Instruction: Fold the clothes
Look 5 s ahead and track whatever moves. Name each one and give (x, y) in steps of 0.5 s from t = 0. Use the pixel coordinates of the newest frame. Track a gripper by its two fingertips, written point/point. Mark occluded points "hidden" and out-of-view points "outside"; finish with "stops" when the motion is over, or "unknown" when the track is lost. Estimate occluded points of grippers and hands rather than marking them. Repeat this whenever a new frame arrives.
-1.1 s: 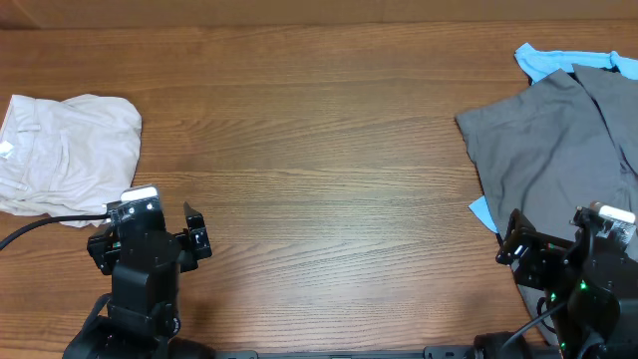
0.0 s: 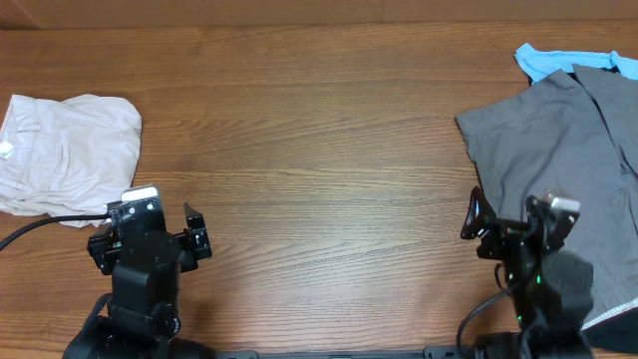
robot's left gripper: (120, 222)/(185, 207) (120, 222)/(185, 208) (120, 222)/(185, 208) (120, 222)/(185, 208) (120, 222)/(185, 207) (119, 222)/(184, 207) (136, 218)/(194, 207) (164, 213)/(218, 210) (169, 210)/(224, 213) stops
robot's right gripper: (474, 191)/(527, 198) (458, 203)/(511, 201) (452, 204)/(505, 198) (448, 207)/(503, 196) stops

